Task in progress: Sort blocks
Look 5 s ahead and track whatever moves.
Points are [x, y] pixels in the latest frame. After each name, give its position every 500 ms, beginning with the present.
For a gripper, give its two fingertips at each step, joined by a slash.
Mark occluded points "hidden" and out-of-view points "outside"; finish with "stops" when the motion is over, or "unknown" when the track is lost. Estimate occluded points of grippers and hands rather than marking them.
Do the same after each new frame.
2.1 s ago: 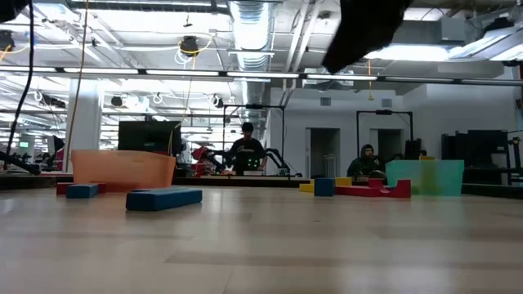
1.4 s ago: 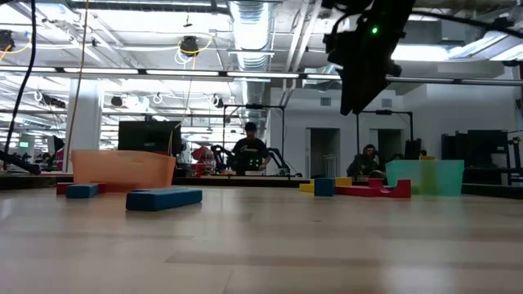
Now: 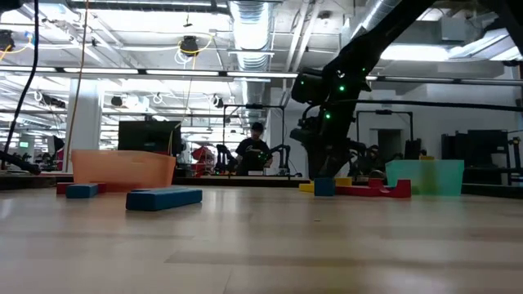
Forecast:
yellow rectangular block: [322, 184] [319, 184] [317, 184] [316, 173] [317, 156] [343, 130] [377, 117] [406, 117] [413, 120] [416, 140] [418, 159]
robot's right gripper: [311, 181]/[326, 182] [316, 182]/[324, 182] [315, 181]/[321, 181] [315, 193]/[321, 193] [316, 173]/[319, 173] [343, 130]/[346, 130] [391, 120]/[394, 120] [419, 118]/[423, 116] [419, 123]/[423, 121] [420, 142]/[424, 141] [431, 154]/[439, 151]

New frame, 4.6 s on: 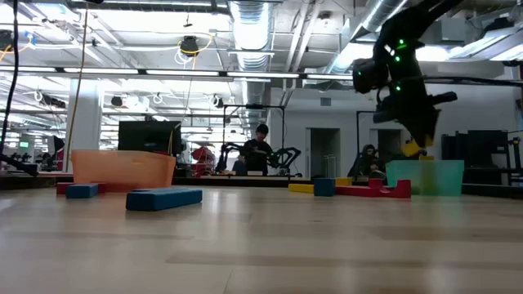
yellow rectangular block: [417, 145] [419, 163] [421, 180] stops
robot's left gripper: outside outside [142, 6]/outside outside outside outside outside [155, 74]/[129, 74] [69, 108]/[47, 107] [28, 153]/[13, 162] [38, 180]/[31, 185]
robot's right gripper: [426, 147]/[430, 145] [429, 154]/[438, 150] [423, 152]/[435, 147] [411, 134]/[423, 131] [404, 125]/[414, 123] [415, 115]/[424, 114] [436, 103]/[443, 106] [441, 83]/[445, 92] [449, 71]/[449, 84] stops

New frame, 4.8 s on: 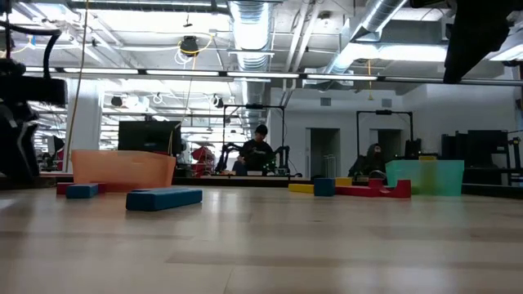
red rectangular block: [81, 189] [88, 189] [95, 189] [101, 189] [111, 189] [122, 190] [135, 164] [154, 120] [132, 123] [130, 136] [123, 166]
robot's left gripper: [34, 175]/[26, 182] [46, 178]/[41, 184] [60, 185]/[61, 191] [82, 184]/[81, 188] [97, 191]/[97, 197] [105, 194]/[101, 195] [106, 187]/[98, 186] [139, 117]/[133, 119] [118, 114]/[115, 120] [116, 128]/[113, 133] [119, 128]/[115, 135]
robot's right gripper: [449, 69]/[449, 83] [442, 69]/[442, 82] [431, 62]/[430, 76] [427, 62]/[427, 76] [424, 60]/[424, 74] [424, 60]/[424, 74] [424, 60]/[423, 74] [423, 58]/[423, 73] [428, 55]/[427, 70] [447, 40]/[442, 59] [463, 27]/[454, 49]

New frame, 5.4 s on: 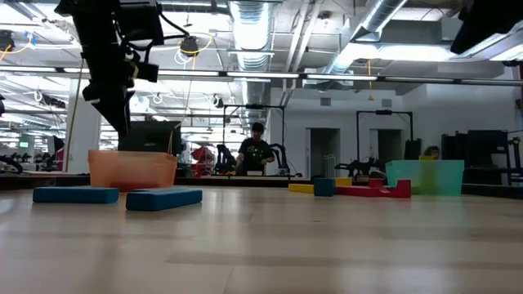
flat yellow block: hidden hidden hidden hidden hidden hidden hidden [388, 66] [392, 55] [409, 102] [414, 132]
robot's left gripper: [128, 128]/[124, 134] [164, 87]/[154, 79] [174, 86]/[151, 77] [179, 136]/[150, 133] [193, 119]/[163, 114] [192, 120]/[162, 115] [187, 117]/[152, 112] [192, 104]/[152, 96] [195, 105]/[157, 96] [204, 89]/[168, 76] [188, 117]/[151, 108]
robot's right gripper: [467, 30]/[456, 51] [497, 75]/[454, 94] outside/[504, 109] outside outside outside outside [372, 79]/[366, 76] [391, 51]/[392, 51] [404, 109]/[407, 108] [409, 138]/[414, 138]

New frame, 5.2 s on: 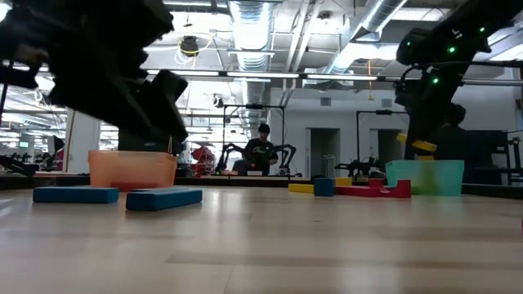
long blue block: [76, 195] [76, 195] [76, 195] [76, 195] [76, 192] [78, 163] [50, 87] hidden hidden hidden hidden
flat yellow block: [416, 142] [418, 147] [419, 155] [418, 166] stops
robot's left gripper: [183, 136]/[151, 134] [123, 145]/[94, 146] [82, 190]/[37, 193] [86, 207]/[48, 214] [81, 207]/[65, 210] [82, 175]/[66, 178] [70, 94]/[51, 90] outside outside outside outside
robot's right gripper: [409, 144]/[414, 144] [415, 152]/[420, 151] [411, 153]/[417, 153] [410, 153]/[425, 155] [405, 136]/[419, 139] [397, 111]/[409, 118] [396, 106]/[406, 115] [400, 103]/[408, 113] [396, 109]/[403, 119] [384, 116]/[391, 125] [360, 145]/[368, 150]

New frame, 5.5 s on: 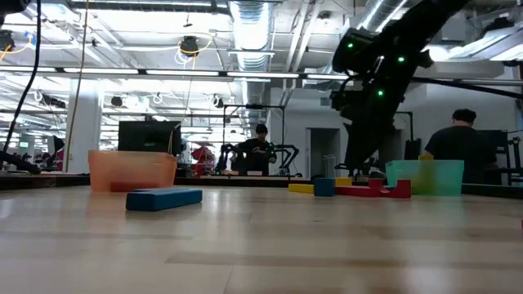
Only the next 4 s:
red rectangular block: [375, 185] [374, 186] [370, 186] [364, 186] [357, 186] [340, 166] [290, 105] [282, 61] [274, 18]
robot's left gripper: outside outside outside outside outside outside [91, 3]/outside outside outside
robot's right gripper: [346, 168]/[354, 167] [366, 182]/[370, 179] [361, 191]/[365, 188] [360, 193]/[363, 191] [360, 192]/[362, 191] [348, 176]/[349, 176] [294, 109]/[294, 111] [263, 18]/[261, 23] outside

